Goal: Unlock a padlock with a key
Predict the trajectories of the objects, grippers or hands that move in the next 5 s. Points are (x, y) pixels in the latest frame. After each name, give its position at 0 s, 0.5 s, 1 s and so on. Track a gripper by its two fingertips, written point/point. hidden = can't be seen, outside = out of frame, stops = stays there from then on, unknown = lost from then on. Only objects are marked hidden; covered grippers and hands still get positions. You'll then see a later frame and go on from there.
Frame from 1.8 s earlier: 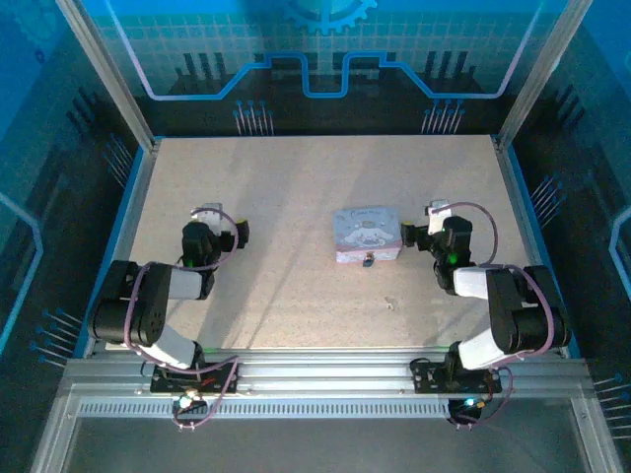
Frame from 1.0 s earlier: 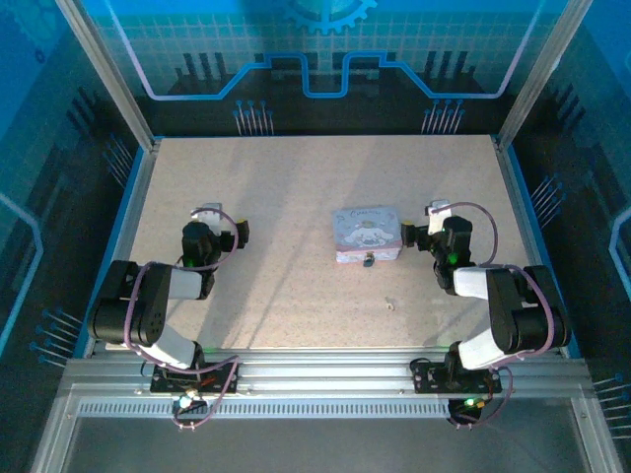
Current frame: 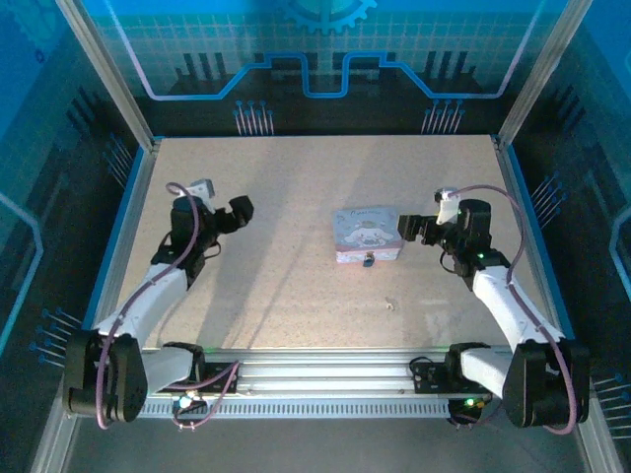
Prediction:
blue and pink tin box: (368, 235) (368, 235) (366, 235) (346, 235) (331, 233) (324, 233) stops
small blue padlock: (369, 260) (369, 260) (368, 260) (341, 258) (335, 256) stops
robot's left gripper: (211, 206)/(241, 196) (304, 228)/(325, 221) (329, 226)/(347, 219) (315, 218)/(333, 209) (295, 230)/(315, 221) (280, 232)/(301, 221) (287, 248)/(309, 240) (309, 263)/(332, 256) stops
robot's right gripper: (405, 213)/(435, 215) (386, 227)/(411, 235) (378, 228)/(398, 236) (361, 236)/(378, 241) (342, 221)/(361, 225) (339, 216)/(360, 220) (376, 242)/(400, 245) (385, 290)/(403, 291) (387, 303)/(398, 302) (386, 303)/(395, 303) (390, 303)/(393, 302)

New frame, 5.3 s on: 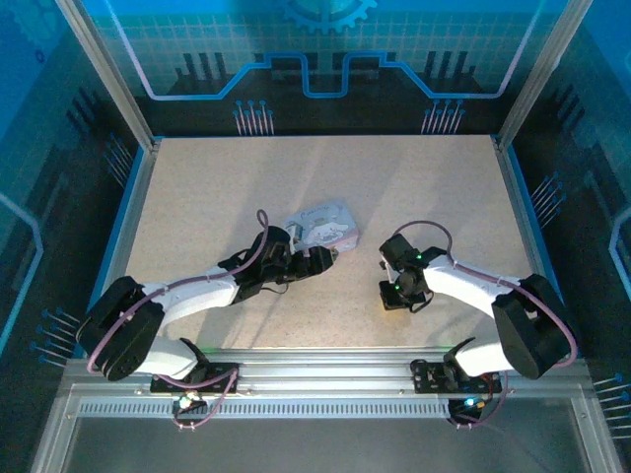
small silver key: hidden hidden (377, 291) (366, 277) (355, 263) (348, 255) (347, 255) (347, 256) (358, 262) (383, 276) (396, 282)
robot's left gripper: (308, 260)/(330, 253) (299, 256)/(320, 248) (299, 255)/(319, 245) (322, 246)/(336, 238) (344, 244)/(351, 239) (348, 241)/(348, 241) (347, 240)/(347, 239) (347, 238)/(347, 238) (334, 229)/(349, 225) (336, 206)/(360, 206) (348, 214)/(372, 218)
robot's right gripper: (388, 301)/(391, 301) (386, 299)/(388, 299) (381, 292)/(382, 292) (360, 257)/(361, 257) (354, 251)/(354, 251) (351, 254)/(351, 254) (348, 253)/(350, 254) (348, 252)/(349, 252) (359, 261)/(359, 261) (389, 278)/(389, 278) (400, 284)/(400, 284)

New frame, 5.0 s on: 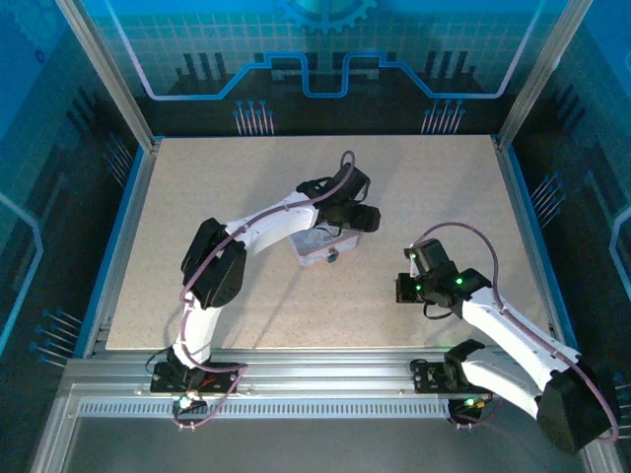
blue and pink tin box: (324, 233) (325, 233) (327, 235) (328, 237) (323, 233) (322, 227) (321, 222) stops
small blue padlock: (332, 255) (332, 256) (331, 260) (325, 264) hidden hidden (314, 244) stops
small silver key: (396, 282) (397, 283) hidden hidden hidden hidden (382, 277) (367, 255) (344, 225) (332, 218) (330, 219)
robot's left gripper: (348, 214)/(372, 218) (350, 223)/(373, 230) (349, 233)/(370, 244) (331, 251)/(352, 264) (310, 253)/(333, 260) (302, 257)/(326, 260) (288, 236)/(311, 237) (284, 233)/(307, 234) (282, 249)/(303, 250) (289, 247)/(309, 247) (297, 247)/(316, 249)
robot's right gripper: (400, 284)/(400, 284) (400, 285)/(400, 285) (401, 285)/(401, 285) (397, 284)/(397, 284) (395, 283)/(395, 283) (395, 283)/(395, 283) (393, 281)/(393, 281) (372, 256)/(372, 256) (345, 221)/(346, 221) (334, 217)/(335, 217) (333, 220)/(333, 220)

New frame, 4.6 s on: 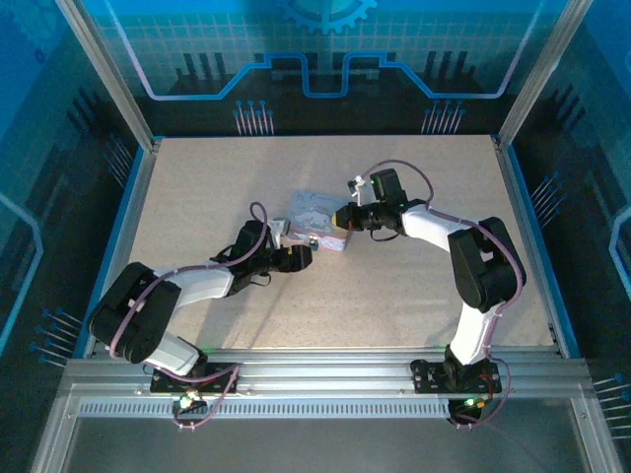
blue and pink tin box: (320, 220) (320, 220) (320, 220) (320, 220) (321, 219) (323, 218) (325, 217) (327, 220) (331, 229) (333, 234) (333, 235)
small silver key: (331, 218) (330, 219) (328, 221) (327, 222) (327, 222) (326, 222) (327, 222) (333, 226) (348, 252) (350, 268) (346, 266)
robot's left gripper: (290, 247)/(310, 248) (297, 246)/(316, 248) (298, 245)/(315, 247) (303, 241)/(319, 243) (308, 240)/(321, 241) (309, 238)/(320, 238) (314, 237)/(321, 237) (319, 242)/(326, 241) (325, 249)/(330, 248) stops
robot's right gripper: (334, 217)/(334, 217) (333, 220)/(333, 220) (331, 222)/(331, 222) (331, 223)/(331, 223) (330, 223)/(330, 223) (330, 223)/(330, 223) (330, 223)/(330, 223) (334, 223)/(334, 223) (351, 247)/(352, 247) (355, 272)/(355, 272) (350, 267)/(350, 267)

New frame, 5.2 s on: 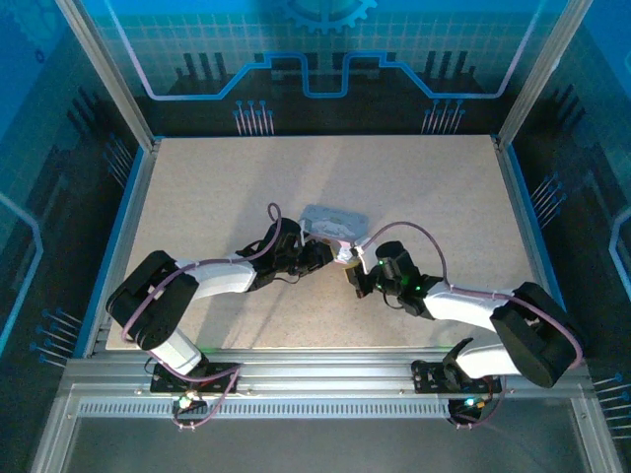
small silver key: (344, 265) (341, 263) (341, 262) (341, 262) (339, 260) (336, 258) (332, 254) (330, 253) (330, 261) (328, 266) (328, 266)
robot's left gripper: (329, 252)/(333, 250) (329, 251)/(333, 249) (330, 252)/(334, 249) (329, 251)/(333, 249) (329, 251)/(333, 248) (327, 249)/(332, 247) (325, 247)/(329, 244) (323, 245)/(328, 242) (325, 252)/(331, 247) (319, 260)/(332, 251) (308, 267)/(318, 257)
robot's right gripper: (347, 264)/(347, 264) (345, 263)/(345, 263) (344, 262)/(344, 262) (344, 261)/(344, 261) (343, 259)/(343, 259) (341, 257)/(341, 257) (335, 252)/(335, 252) (333, 250)/(333, 250) (334, 258)/(334, 258) (331, 263)/(331, 263) (330, 266)/(330, 266)

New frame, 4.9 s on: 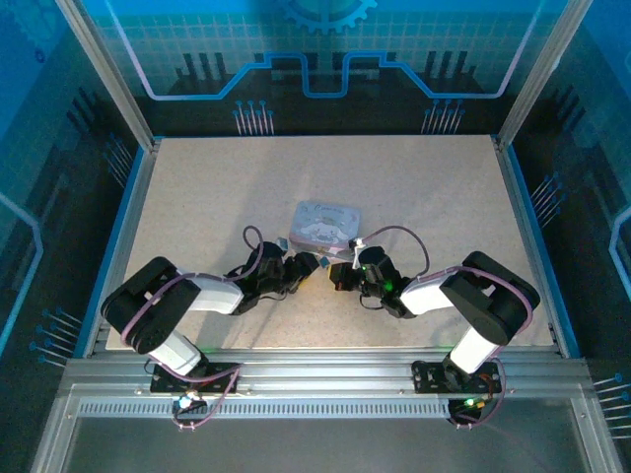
robot's left gripper: (308, 268)/(317, 257) (312, 263)/(319, 254) (316, 262)/(321, 255) (320, 258)/(322, 254) (320, 256)/(321, 254) stops
robot's right gripper: (330, 266)/(330, 266) (327, 266)/(327, 266) (326, 266)/(326, 266) (327, 266)/(327, 266) (328, 264)/(332, 266) (336, 256)/(351, 253) (329, 268)/(341, 248) (322, 274)/(329, 257) stops

